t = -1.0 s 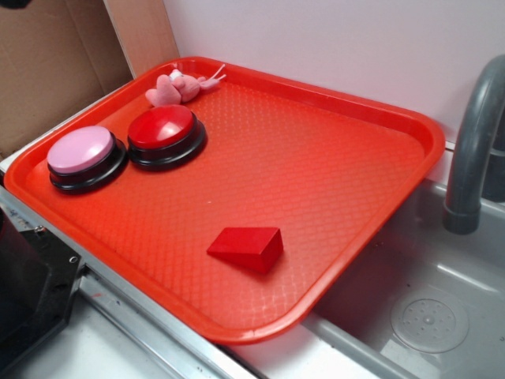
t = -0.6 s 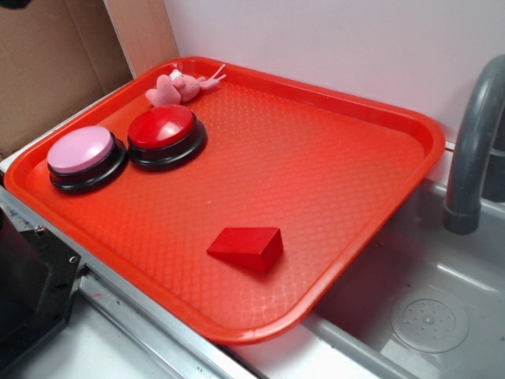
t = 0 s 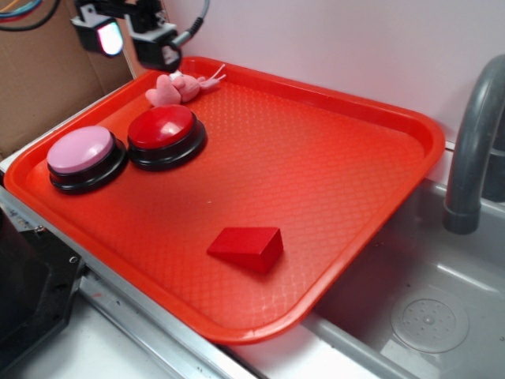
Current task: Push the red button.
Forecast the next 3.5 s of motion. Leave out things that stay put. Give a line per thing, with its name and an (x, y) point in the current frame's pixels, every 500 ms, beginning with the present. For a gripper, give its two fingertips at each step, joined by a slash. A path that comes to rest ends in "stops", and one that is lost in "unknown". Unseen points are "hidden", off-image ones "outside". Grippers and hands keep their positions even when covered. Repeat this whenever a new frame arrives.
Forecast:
robot's right gripper: (113, 62)/(161, 73) (110, 88)/(151, 105) (128, 104)/(167, 120) (111, 76)/(150, 96) (89, 61)/(130, 79) (81, 53)/(123, 72) (90, 46)/(130, 69) (97, 45)/(134, 67)

